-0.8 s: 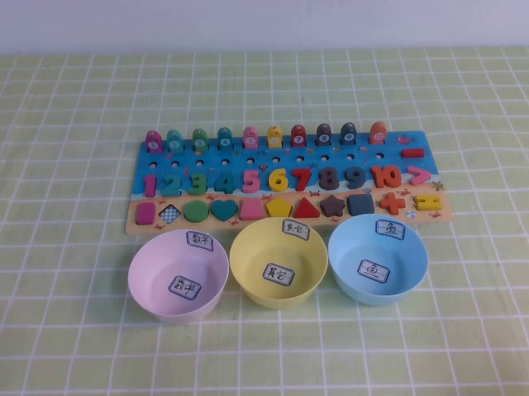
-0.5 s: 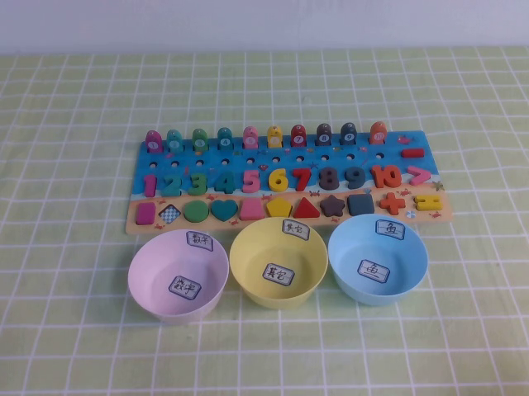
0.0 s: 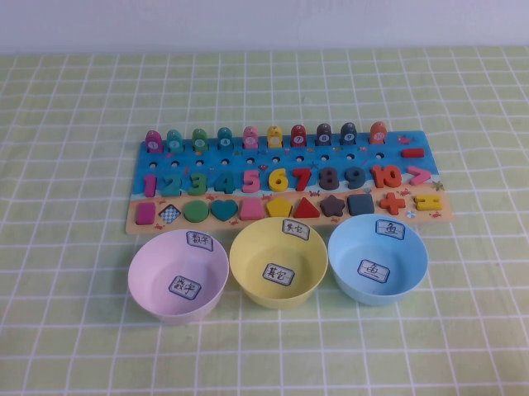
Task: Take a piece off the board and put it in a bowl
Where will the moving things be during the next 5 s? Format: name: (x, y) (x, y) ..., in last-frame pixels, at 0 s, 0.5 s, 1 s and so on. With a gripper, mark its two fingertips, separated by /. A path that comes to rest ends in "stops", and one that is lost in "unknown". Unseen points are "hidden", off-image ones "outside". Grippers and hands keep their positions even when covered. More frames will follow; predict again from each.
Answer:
robot's right gripper: outside outside outside outside outside outside (514, 157)/(514, 157) (411, 115)/(411, 115) (391, 136)/(415, 124) (372, 125)/(400, 118) (373, 124)/(400, 120)

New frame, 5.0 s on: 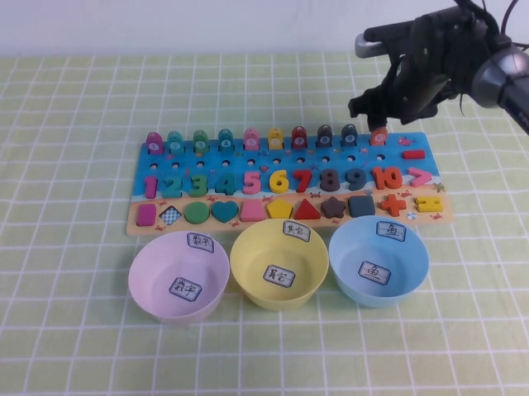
orange fish piece numbered 10: (379, 134) (379, 136) (379, 136) (379, 129) (387, 120) (366, 142) (379, 222) (376, 250) (372, 255) stops
robot's right gripper: (373, 124)/(400, 120) (367, 133)/(391, 130) (373, 135)/(387, 133) (373, 132)/(387, 130) (378, 128)/(393, 125) (361, 135)/(376, 129) (379, 225)/(395, 217) (353, 237)/(388, 224) (386, 229)/(387, 229) (444, 253)/(445, 253) outside

